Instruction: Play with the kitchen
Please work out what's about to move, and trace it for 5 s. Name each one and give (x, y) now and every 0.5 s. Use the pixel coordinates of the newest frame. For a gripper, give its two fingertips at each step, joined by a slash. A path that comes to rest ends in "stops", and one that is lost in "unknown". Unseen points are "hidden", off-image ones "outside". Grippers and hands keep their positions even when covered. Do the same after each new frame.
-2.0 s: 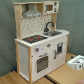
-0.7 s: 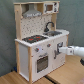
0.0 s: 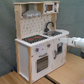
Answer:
gripper: (60, 39)/(65, 40) (60, 35)/(65, 37) (60, 33)/(65, 36) (61, 30)/(67, 33) (63, 27)/(69, 31) (64, 25)/(69, 31) (63, 23)/(68, 29) (60, 21)/(65, 27) (58, 20)/(62, 27) (56, 21)/(59, 28) (54, 24)/(58, 30)

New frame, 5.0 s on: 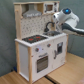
gripper: (54, 24)/(58, 30) (53, 24)/(56, 30) (51, 24)/(54, 29) (50, 25)/(52, 29) (49, 27)/(52, 31) (51, 30)/(53, 34) (53, 32)/(54, 35) (52, 32)/(53, 35) (50, 32)/(52, 35) (50, 34)/(51, 37) (50, 35)/(51, 38)

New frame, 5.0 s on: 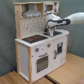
small silver pot: (51, 35) (50, 34) (50, 32) (48, 29) (45, 27) (42, 28) (38, 28) (35, 29) (33, 29) (31, 31) (31, 34)
gripper: (50, 35)/(51, 38) (51, 36)/(51, 36) (51, 33)/(51, 33) (50, 29)/(50, 29) (47, 28)/(47, 28) (43, 29)/(43, 29) (40, 30)/(40, 30) (38, 30)/(38, 30) (36, 31)/(36, 31) (35, 33)/(35, 33) (35, 38)/(35, 38)

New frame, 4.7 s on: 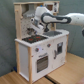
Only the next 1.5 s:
small silver pot: (31, 32) (32, 36) (32, 37) (32, 37)
gripper: (35, 34)/(35, 34) (35, 38)/(35, 38) (33, 36)/(38, 39) (32, 33)/(37, 36)

